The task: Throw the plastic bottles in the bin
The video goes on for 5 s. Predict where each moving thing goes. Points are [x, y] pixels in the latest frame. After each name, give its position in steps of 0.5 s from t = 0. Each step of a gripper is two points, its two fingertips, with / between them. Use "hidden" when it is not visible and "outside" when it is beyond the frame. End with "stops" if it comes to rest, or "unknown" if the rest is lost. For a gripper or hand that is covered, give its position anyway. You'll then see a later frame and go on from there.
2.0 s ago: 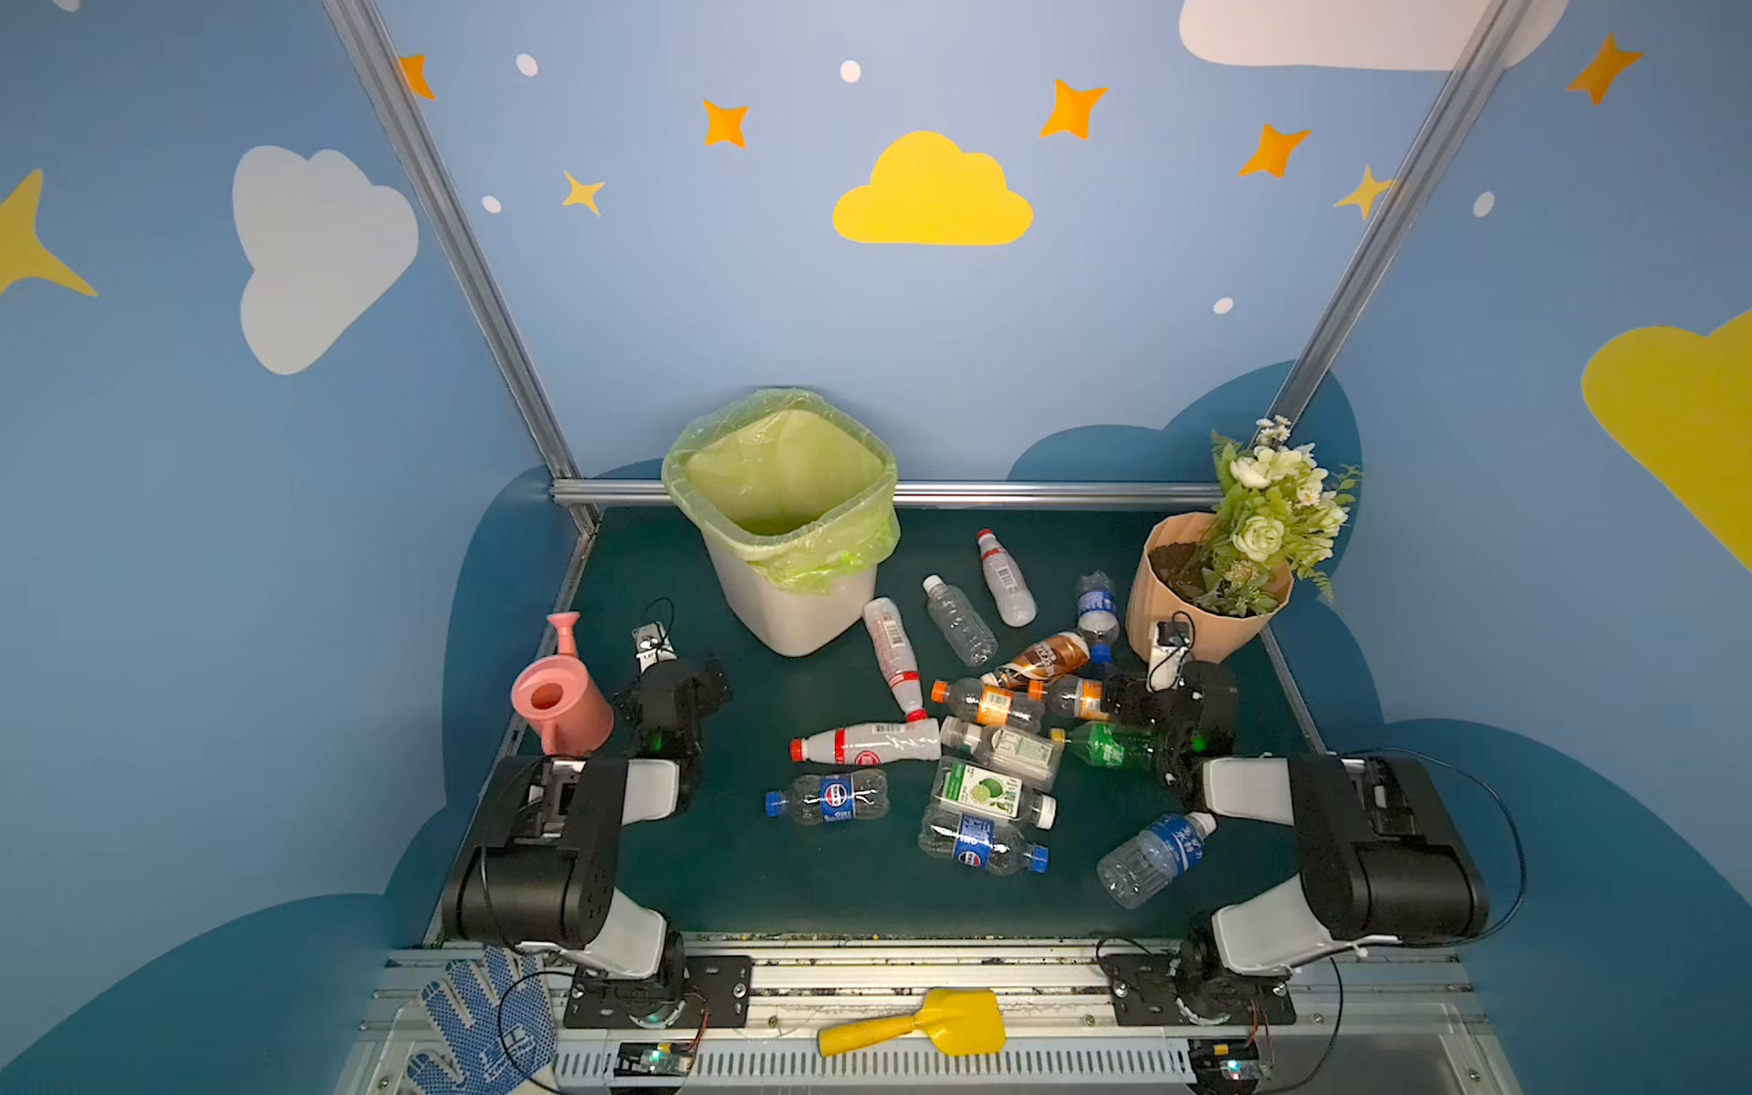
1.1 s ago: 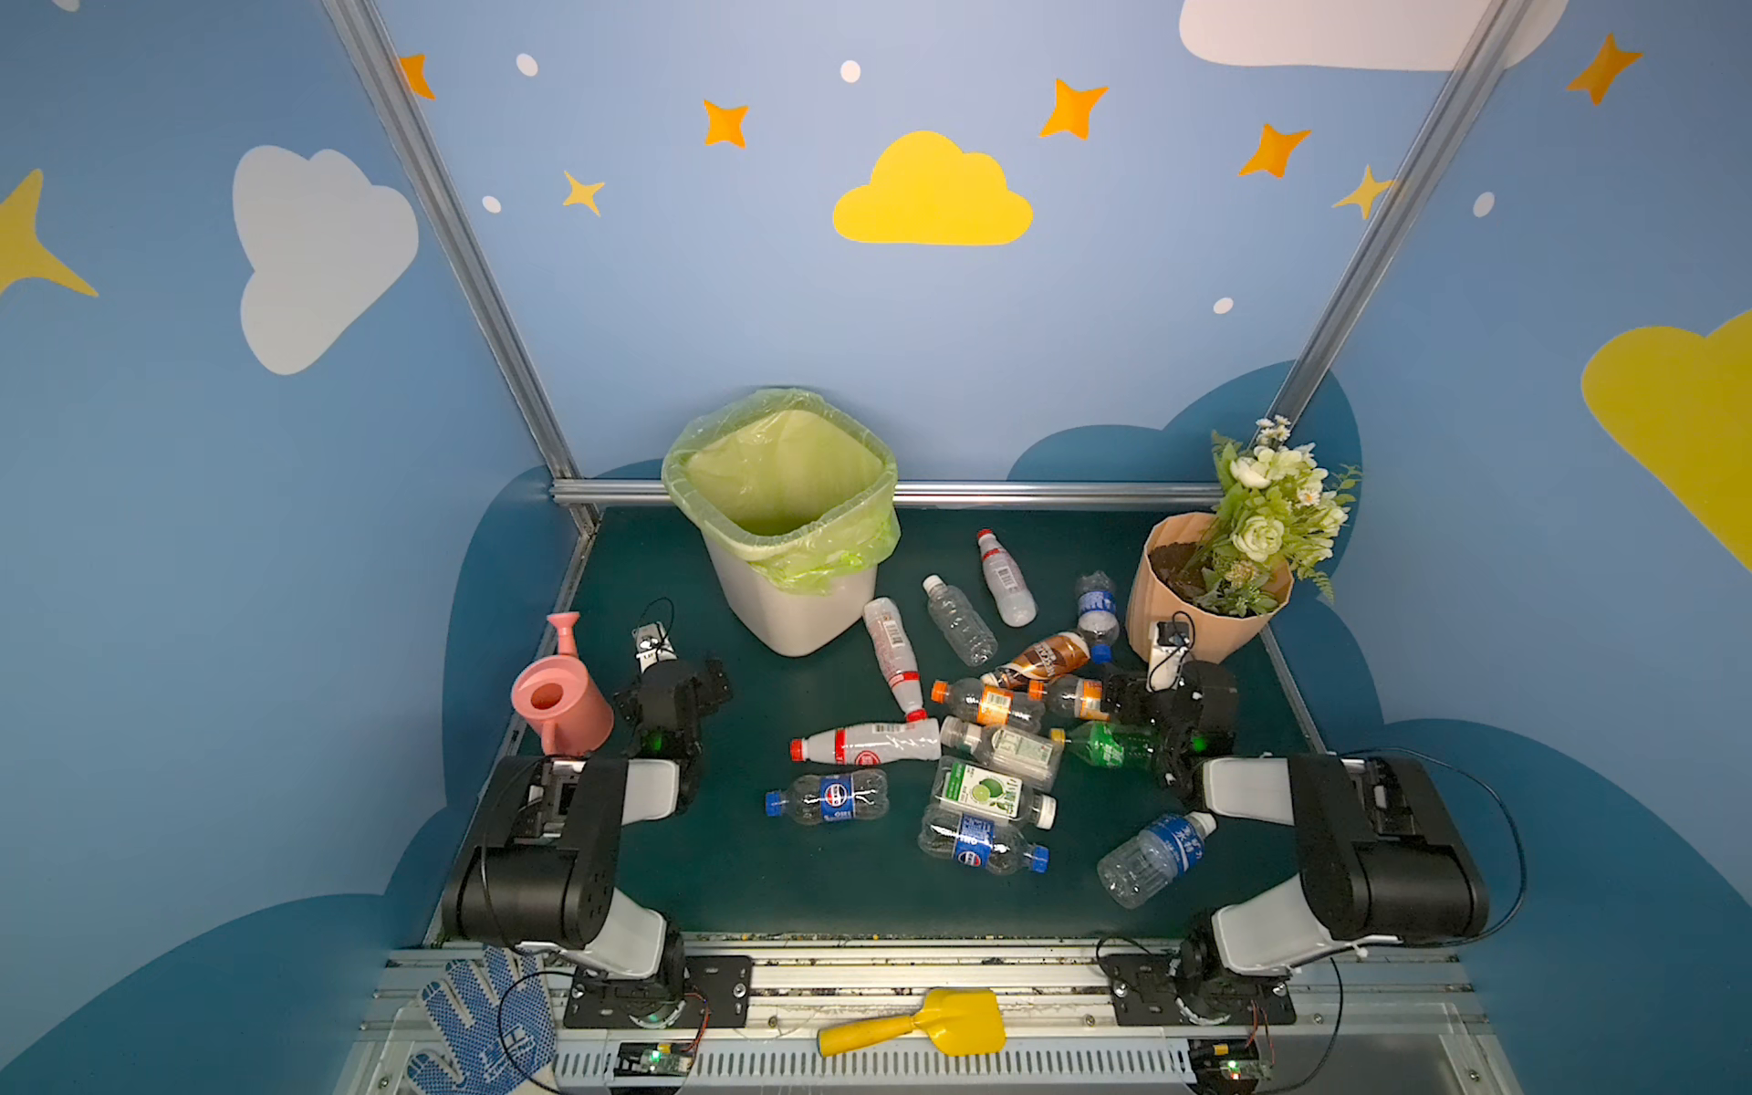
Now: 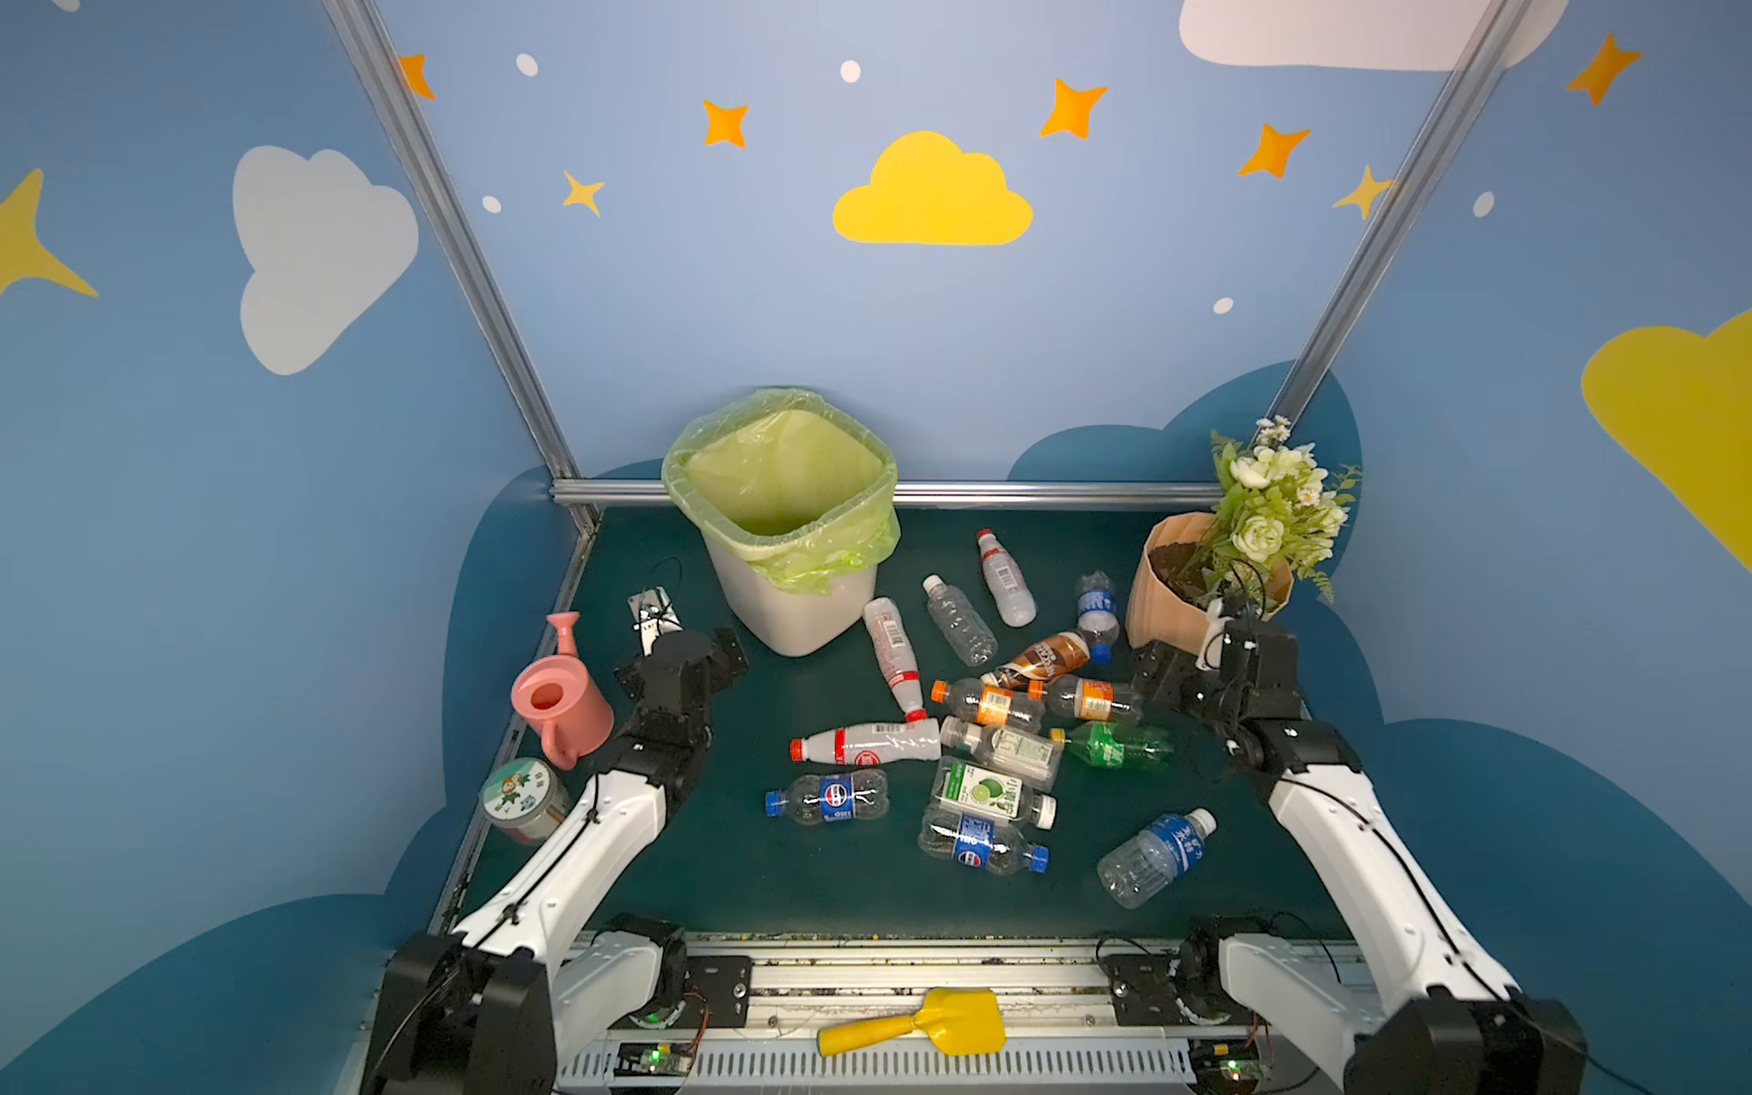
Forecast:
clear bottle with blue label and white cap: [1155, 860] [1155, 860] [1155, 860] [1152, 854] [1150, 854] [1188, 766] [1078, 509] [874, 441] hidden hidden hidden
left gripper: [616, 668]/[728, 632] [610, 649]/[731, 616] [609, 637]/[731, 602] [608, 632]/[731, 597] [586, 627]/[709, 591] [558, 649]/[676, 589] [567, 657]/[685, 599] [571, 668]/[689, 610] [574, 673]/[694, 615] [577, 680]/[698, 623] [574, 688]/[695, 631]
right gripper: [1139, 652]/[1224, 668] [1166, 747]/[1232, 821] [1149, 788]/[1214, 864] [1128, 813]/[1194, 879] [1131, 821]/[1180, 876] [1172, 750]/[1215, 799] [1048, 521]/[1094, 544] [861, 436]/[899, 456] [907, 421]/[947, 469] [940, 556]/[962, 588] [891, 632]/[915, 653]

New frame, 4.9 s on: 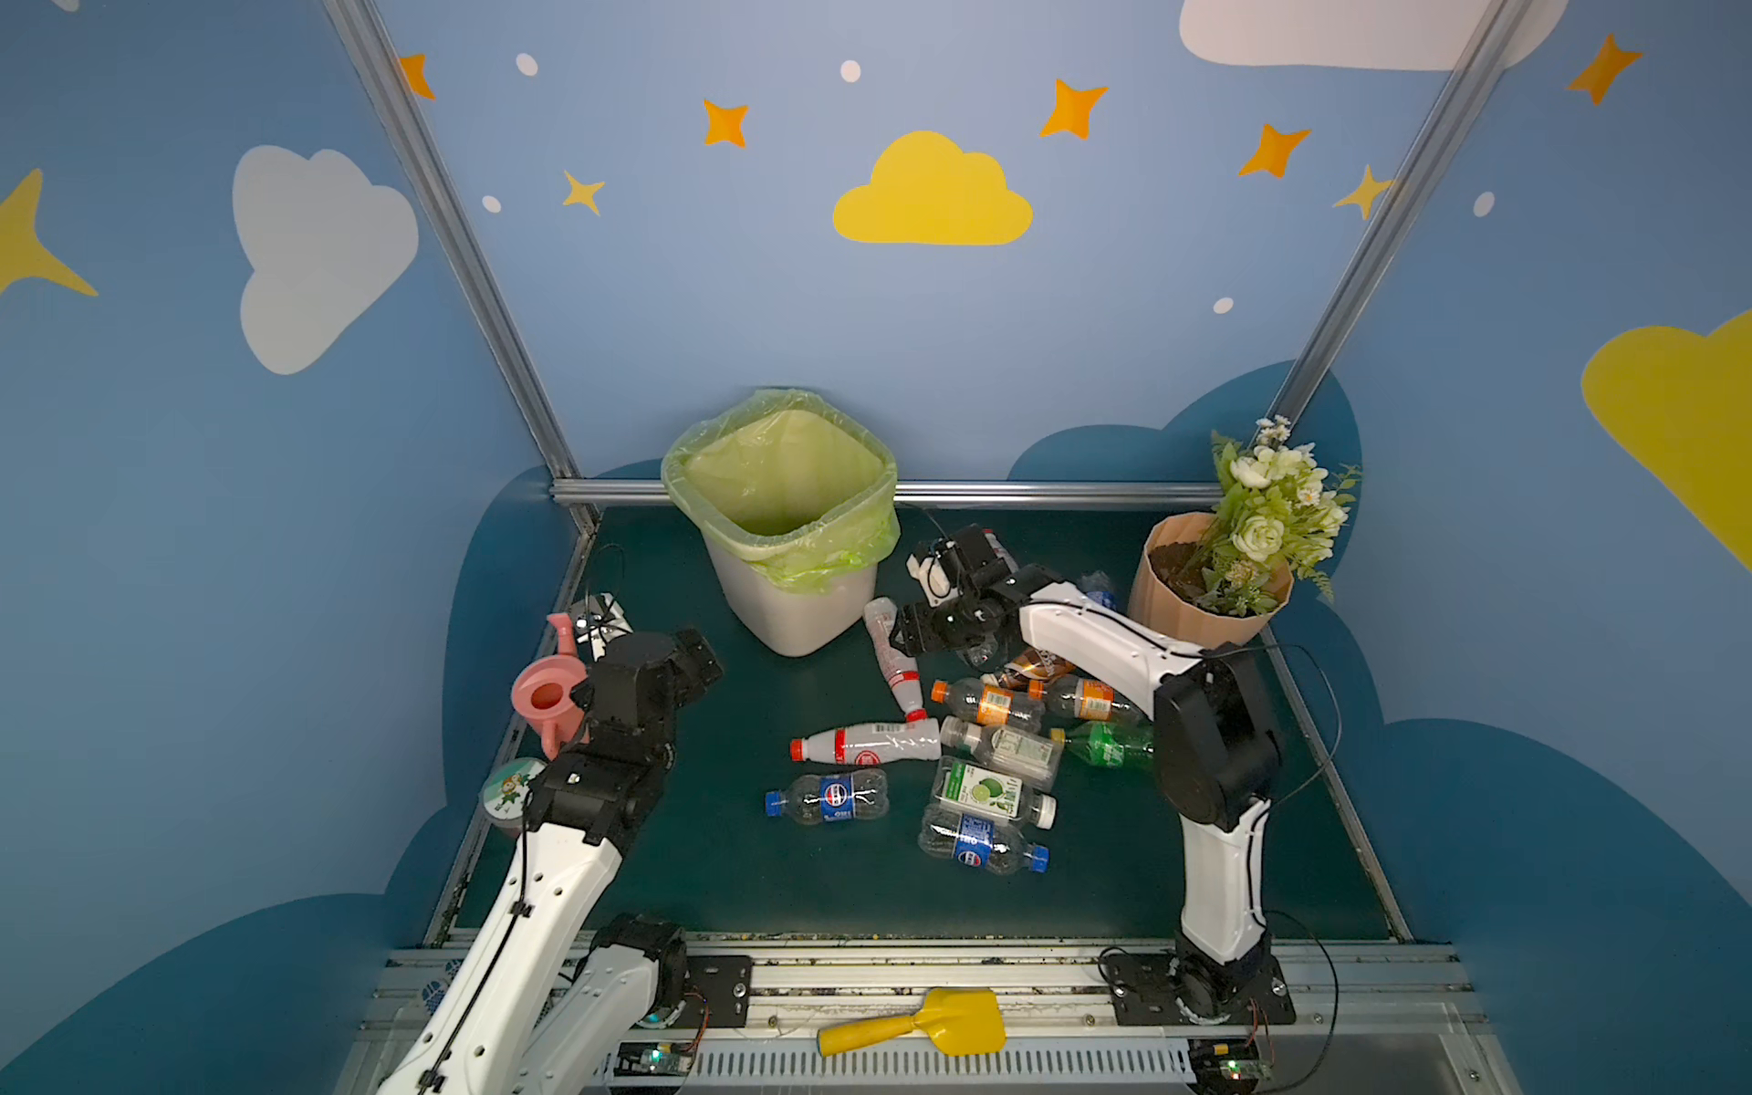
white bottle with red cap: [895, 657] [892, 657] [896, 652] [898, 617] [950, 553] [890, 386] hidden hidden hidden hidden hidden
right gripper: [892, 630]/[914, 654] [879, 646]/[917, 643] [881, 646]/[917, 640] [881, 616]/[919, 608] [931, 550]/[969, 569] [861, 386]/[904, 425] [882, 395]/[924, 438] [982, 464]/[1011, 500] [1003, 542]/[1029, 564] [995, 570]/[1029, 570] [989, 582]/[1027, 574]

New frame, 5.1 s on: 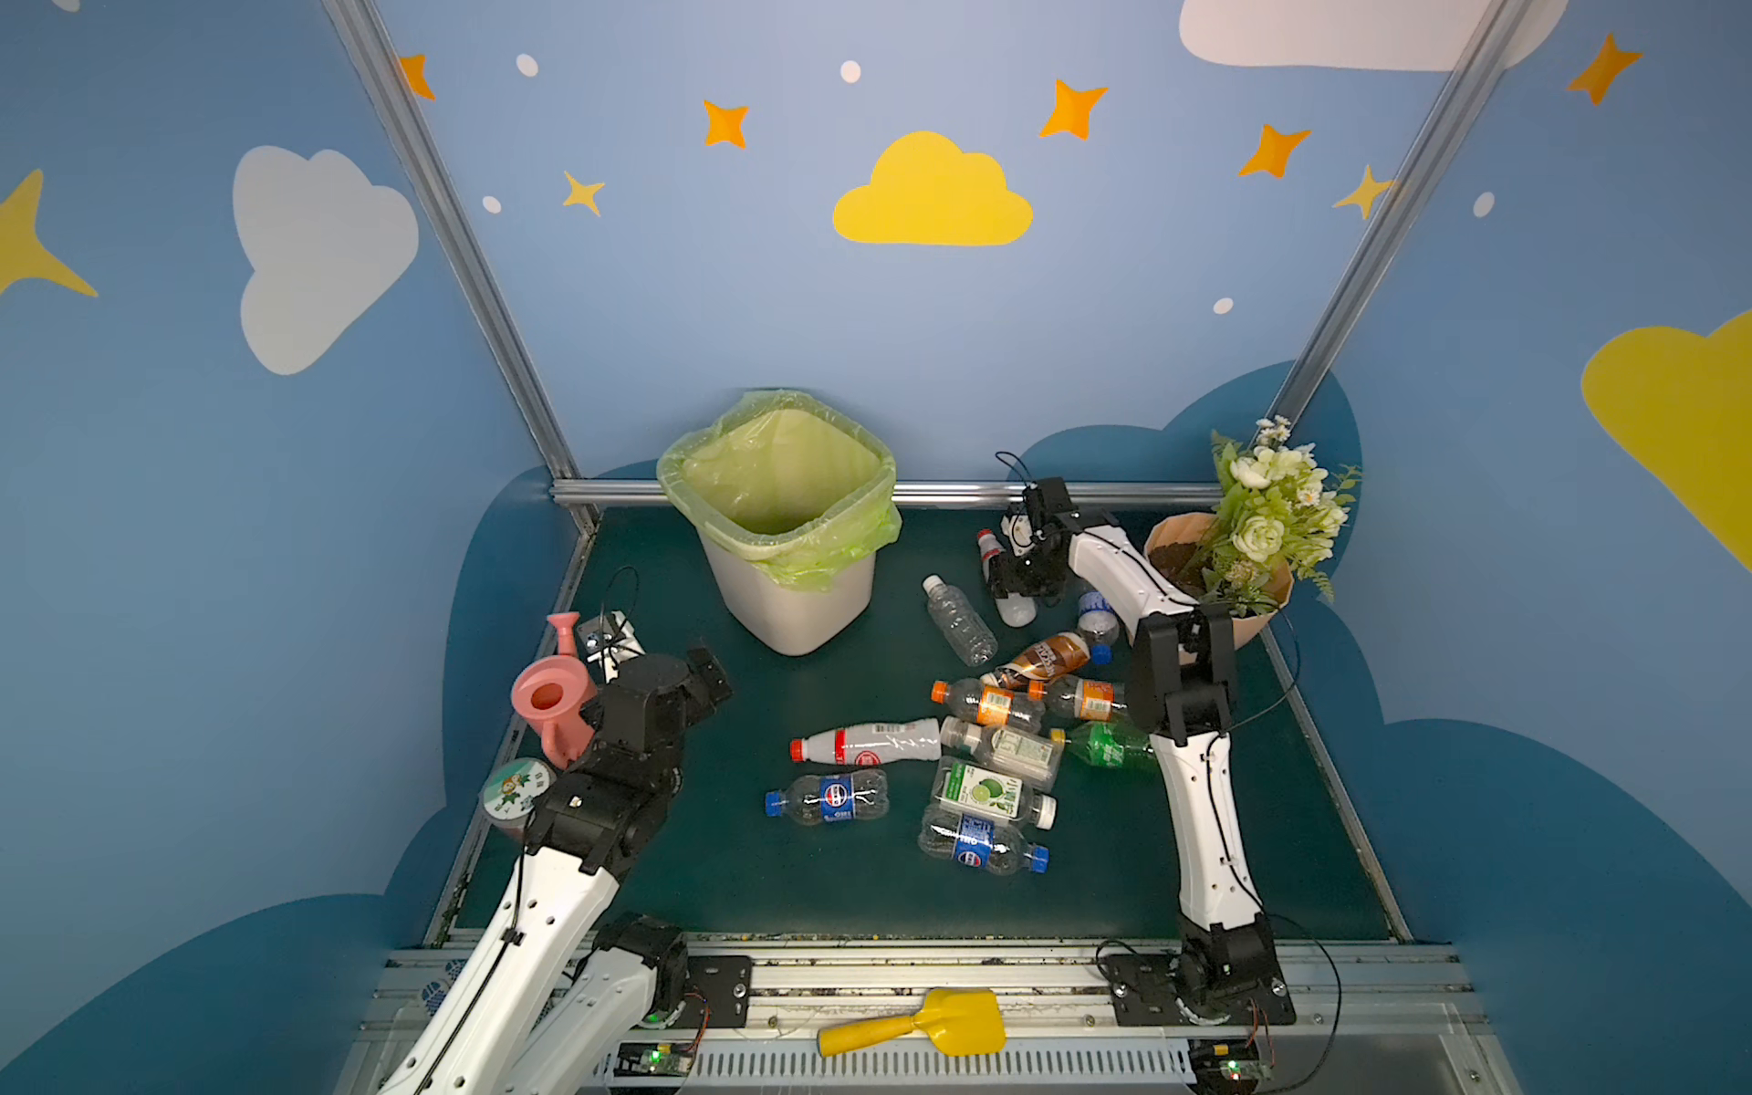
white bottle with red cap: [1005, 580] [1011, 533] [1018, 486] [992, 452] [835, 469] hidden hidden hidden hidden hidden hidden
left gripper: [583, 704]/[704, 646] [582, 706]/[703, 649] [581, 709]/[702, 652] [580, 712]/[701, 655] [580, 716]/[701, 660] [669, 731]/[760, 684] [812, 755]/[854, 717] [859, 765]/[883, 719] [906, 775]/[912, 720] [901, 772]/[898, 725] [895, 753]/[881, 714]
right gripper: [988, 583]/[1026, 575] [994, 545]/[1032, 547] [1000, 507]/[1038, 520] [984, 473]/[1023, 496] [880, 459]/[921, 486] [894, 463]/[934, 497] [998, 490]/[1035, 531] [1059, 545]/[1088, 586] [1120, 600]/[1142, 641] stops

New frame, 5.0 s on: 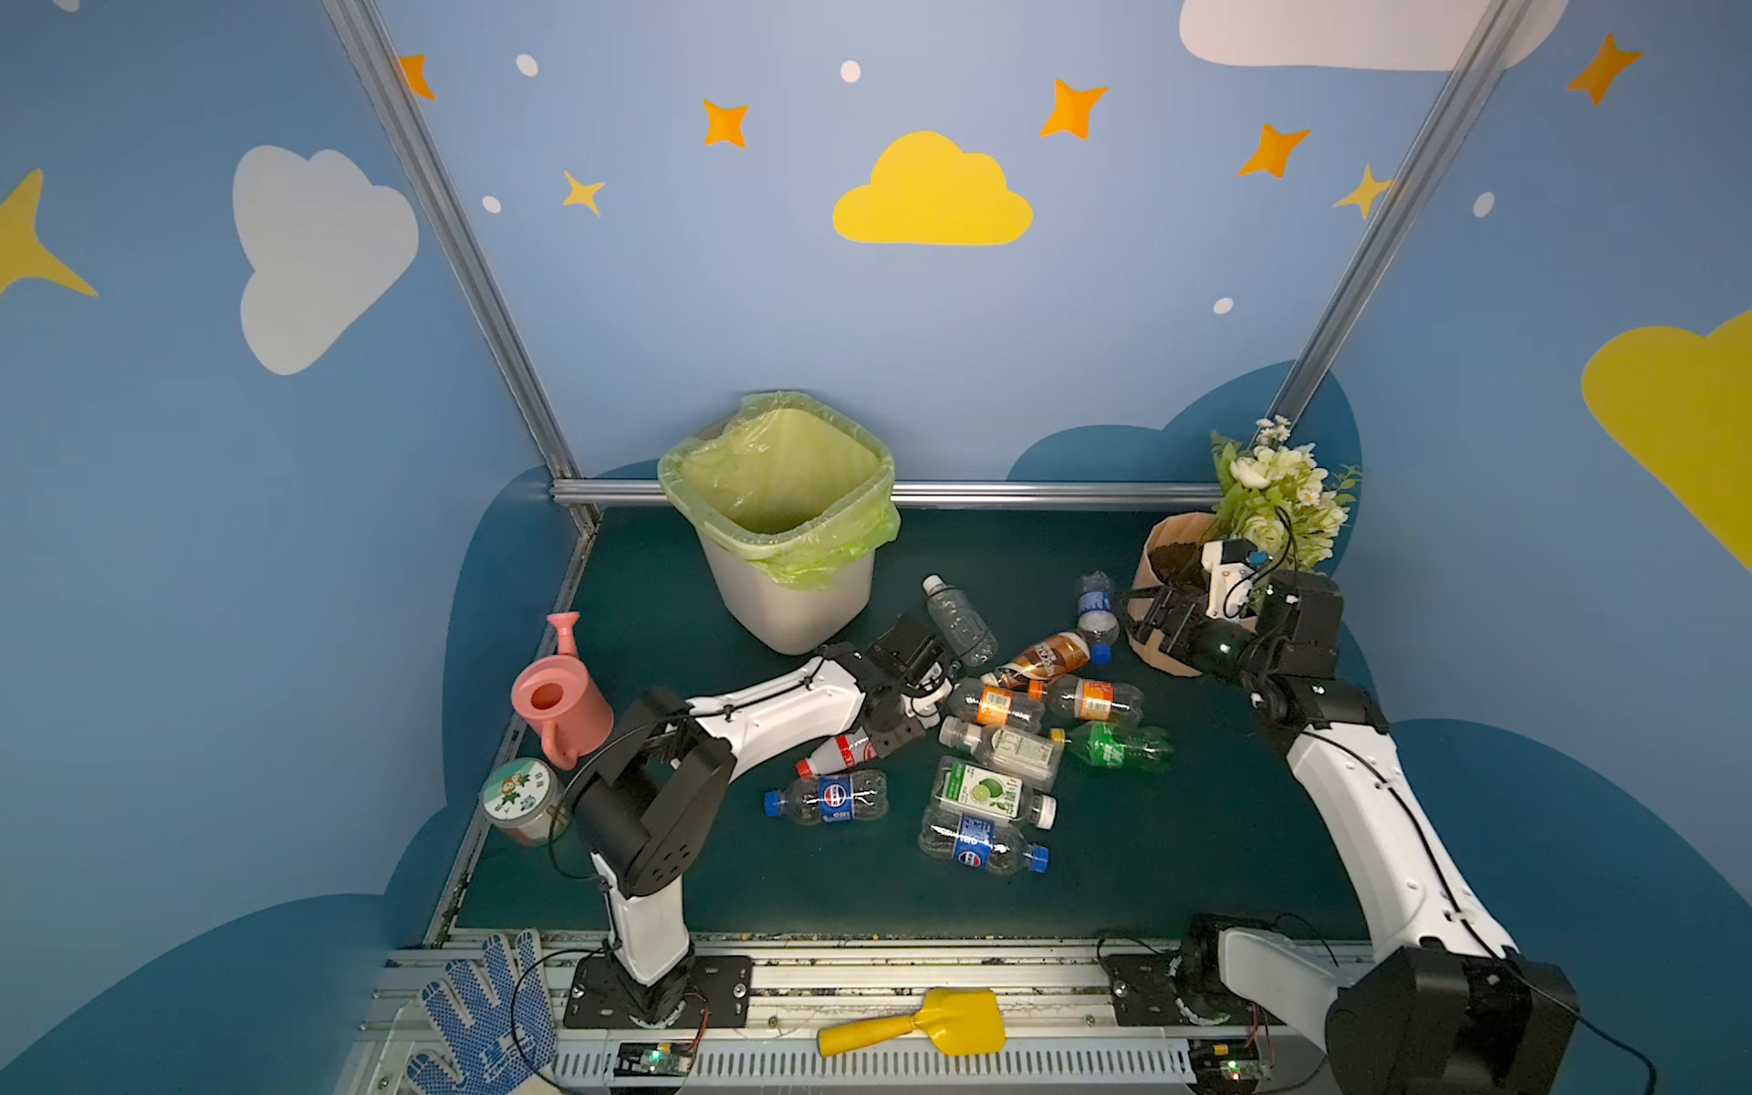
white bottle with red cap: [871, 742] [873, 736] [873, 736] [873, 736] [873, 736] [869, 736] [877, 697] [904, 588] [844, 457] [786, 468] hidden
left gripper: [895, 753]/[881, 714] [900, 698]/[884, 668] [898, 647]/[882, 619] [908, 730]/[881, 695] [906, 752]/[879, 708] [897, 746]/[874, 711] [897, 710]/[875, 677] [916, 615]/[889, 577] [834, 480]/[853, 466] [766, 425]/[838, 421] [725, 419]/[811, 395]

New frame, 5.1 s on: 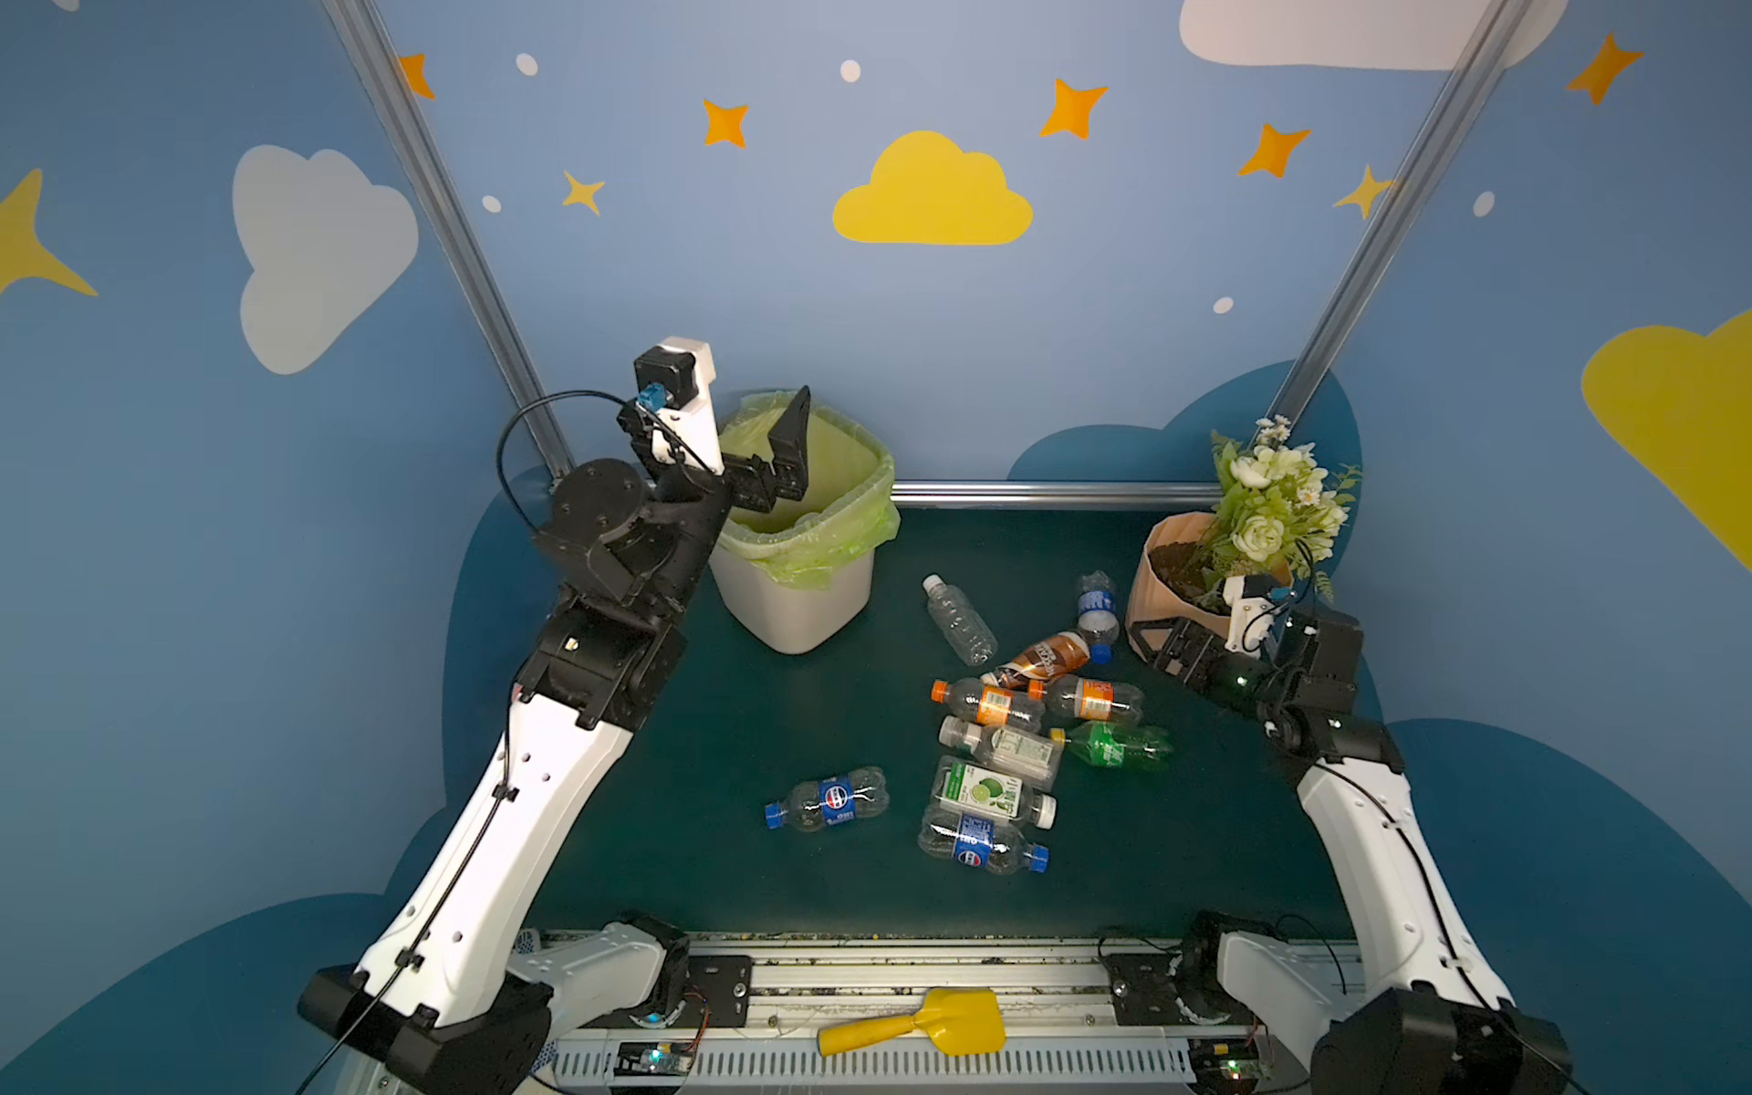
clear Pepsi bottle with blue cap: [829, 802] [829, 802] [829, 802] [829, 802] [829, 807] [830, 807] [834, 785] [823, 653] [799, 544] [784, 511] [783, 514]
left gripper: [717, 416]/[805, 389] [771, 575]/[851, 545] [811, 714]/[852, 724] [829, 782]/[849, 831] [834, 785]/[851, 840] [837, 785]/[851, 837] [833, 763]/[849, 808] [803, 641]/[843, 680] [766, 516]/[832, 533] [746, 443]/[827, 428] [755, 489]/[845, 465]

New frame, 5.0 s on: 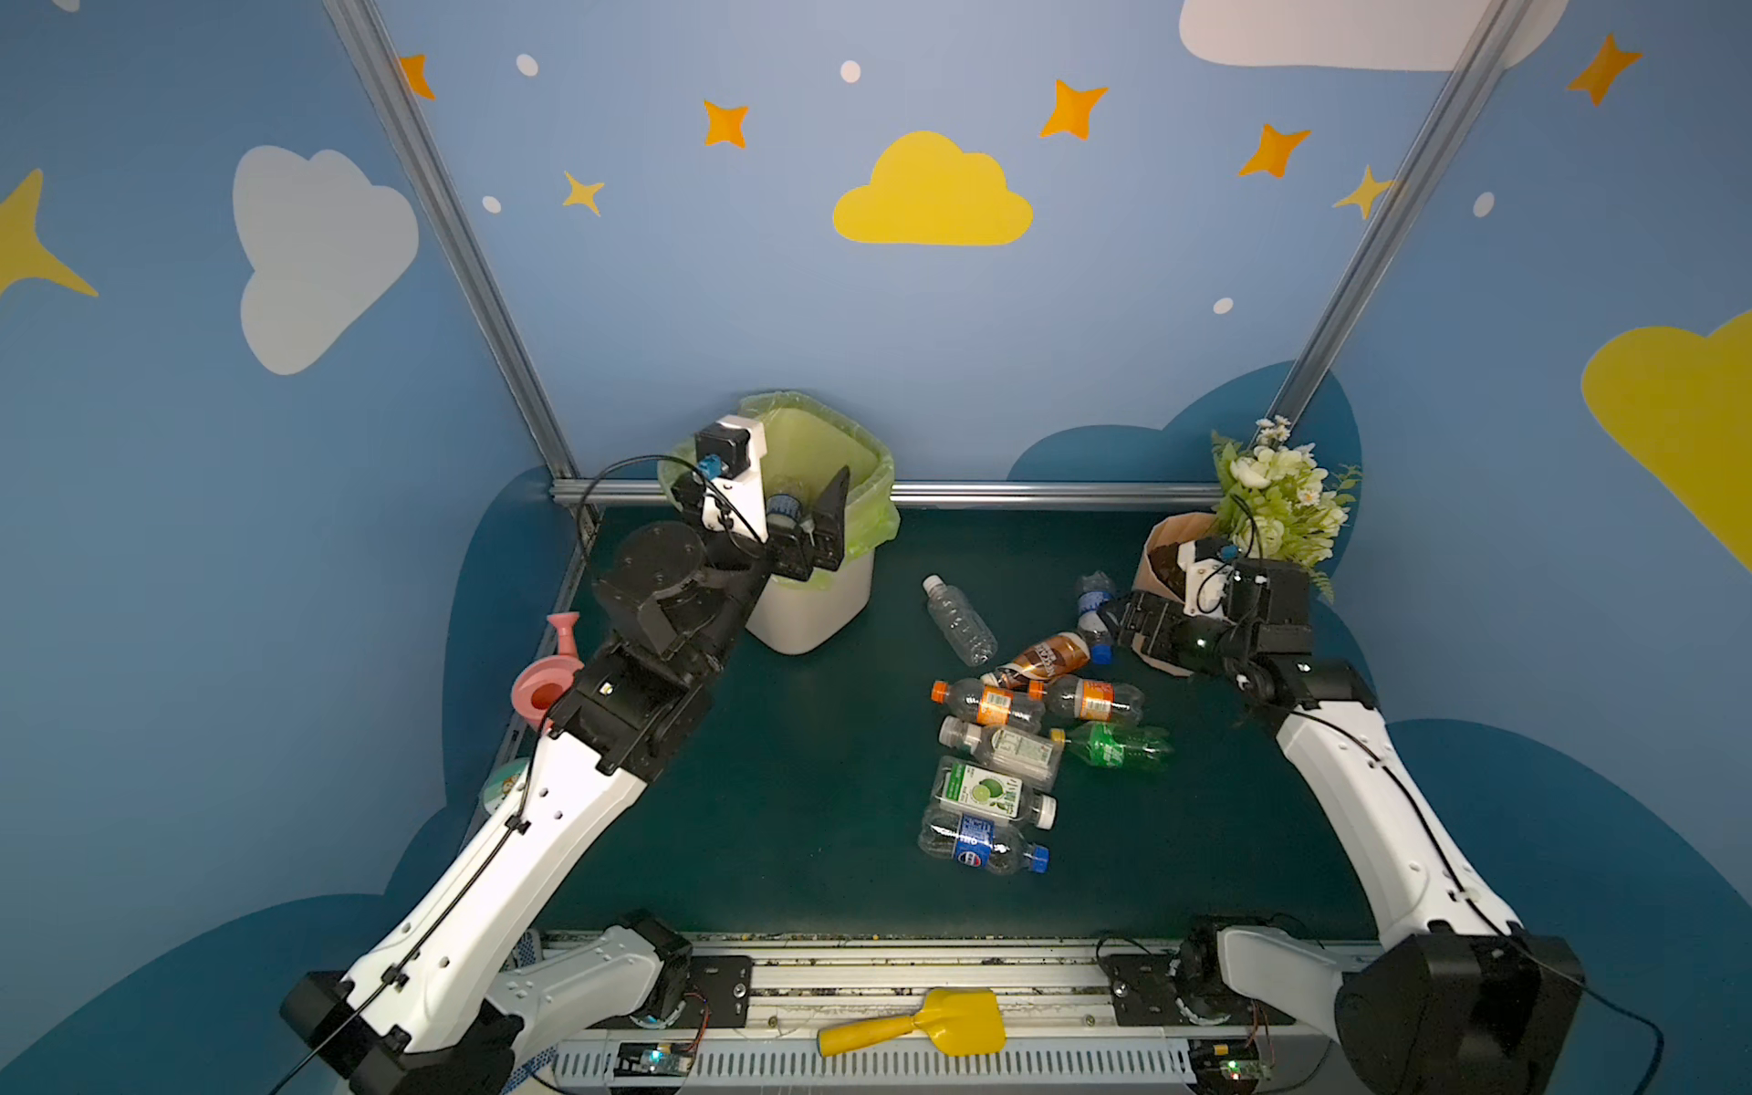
clear water bottle with blue cap: [1098, 613] [1098, 613] [1098, 613] [1094, 612] [1084, 609] [1076, 607] [1076, 605] [1082, 518] [1011, 422] [857, 396] [791, 506]
left gripper: [756, 493]/[846, 468] [728, 583]/[813, 558] [720, 620]/[804, 600] [720, 629]/[802, 610] [720, 632]/[802, 613] [717, 634]/[799, 614] [706, 638]/[788, 616] [688, 661]/[769, 635] [670, 681]/[749, 651] [664, 691]/[744, 661] [668, 693]/[750, 665]
right gripper: [1100, 608]/[1128, 649] [1057, 567]/[1070, 608] [1053, 579]/[1100, 605] [1053, 586]/[1114, 601] [1055, 588]/[1109, 598] [1056, 590]/[1100, 596] [1054, 586]/[1100, 591] [1062, 498]/[1104, 517] [996, 404]/[1037, 444] [868, 359]/[910, 405] [849, 422]/[887, 460]

